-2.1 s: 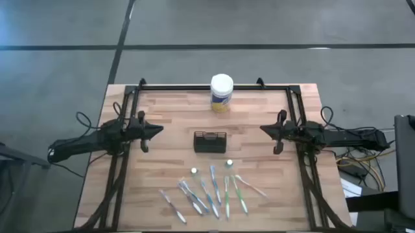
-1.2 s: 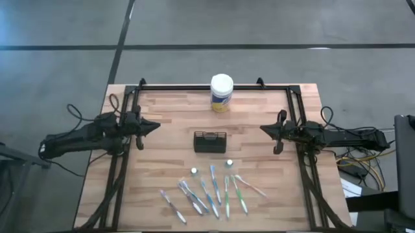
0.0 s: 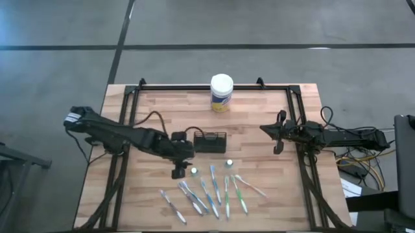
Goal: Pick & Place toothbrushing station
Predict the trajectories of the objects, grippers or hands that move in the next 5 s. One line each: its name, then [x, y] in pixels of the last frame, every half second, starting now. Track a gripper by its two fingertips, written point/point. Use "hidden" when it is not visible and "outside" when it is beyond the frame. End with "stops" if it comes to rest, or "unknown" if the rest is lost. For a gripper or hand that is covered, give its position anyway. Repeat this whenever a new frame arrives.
teal toothpaste tube with white cap: [195, 173] hidden hidden hidden hidden hidden hidden [187, 161] [180, 157] [173, 153] [178, 149]
robot's left gripper: [193, 155]/[192, 165] [196, 166]/[195, 177] [196, 167]/[195, 177] [196, 168]/[195, 177] [196, 166]/[195, 175] [196, 168]/[195, 173] [196, 166]/[195, 170] [182, 156]/[181, 161] [166, 152]/[164, 156] [164, 152]/[162, 156] [167, 141]/[166, 145]

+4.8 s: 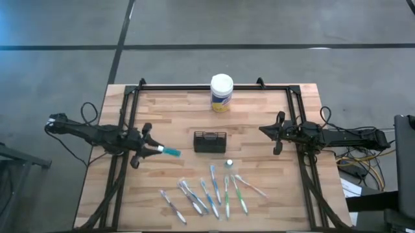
teal toothpaste tube with white cap: [169, 151] [187, 146] [205, 142] [206, 141] stops
robot's left gripper: [165, 147]/[163, 152] [177, 134]/[177, 139] [202, 135]/[202, 140] [207, 134]/[206, 139] [206, 136]/[205, 140] [207, 137]/[206, 141] [208, 141]/[207, 145] [209, 141]/[208, 145] [208, 139]/[207, 143] stops

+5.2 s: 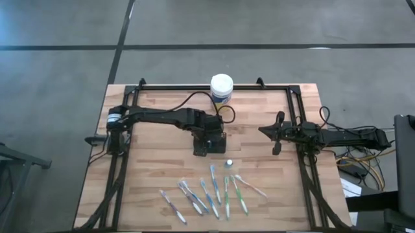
robot's left gripper: [210, 137]/[208, 144] [204, 130]/[202, 138] [174, 128]/[174, 128] [168, 133]/[168, 133] stops
robot's right gripper: [258, 129]/[258, 129] [258, 129]/[258, 129] [258, 129]/[258, 129] [258, 129]/[258, 129] [258, 128]/[258, 128] [258, 131]/[258, 131] [254, 132]/[254, 131] [235, 137]/[235, 134] [228, 154]/[229, 146] [227, 161]/[228, 153] [227, 167]/[228, 159]

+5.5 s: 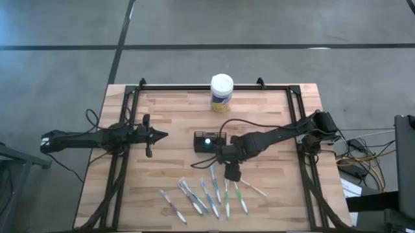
teal toothpaste tube with white cap: [229, 164] hidden hidden hidden hidden hidden hidden [217, 171] stops
robot's right gripper: [227, 166]/[229, 159] [227, 167]/[229, 160] [228, 166]/[229, 160] [228, 166]/[229, 162] [228, 168]/[229, 160] [229, 166]/[229, 161] [227, 166]/[227, 161] [224, 167]/[224, 161] [212, 174]/[211, 167] [208, 178]/[206, 171] [206, 177]/[205, 173]

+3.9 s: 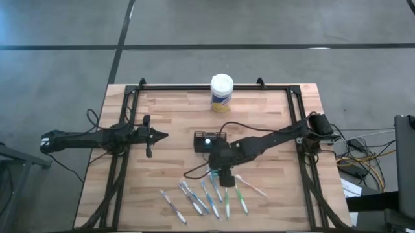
robot's right gripper: [215, 173]/[214, 166] [209, 178]/[207, 171] [206, 178]/[205, 173] [209, 177]/[208, 169] [210, 177]/[208, 170] [208, 174]/[207, 171] [200, 172]/[200, 169] [216, 169]/[216, 166] [217, 165]/[218, 162] stops

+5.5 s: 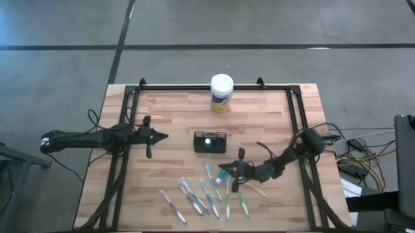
teal toothpaste tube with white cap: [222, 175] [222, 175] hidden hidden hidden hidden hidden hidden [216, 144] [214, 136] [208, 135]
robot's right gripper: [219, 165]/[219, 165] [223, 173]/[223, 169] [219, 186]/[214, 177] [219, 185]/[215, 178] [220, 184]/[216, 178] [219, 184]/[216, 178] [218, 182]/[216, 180] [207, 180]/[205, 176] [210, 156]/[209, 152] [211, 134]/[212, 131] [207, 132]/[209, 129]

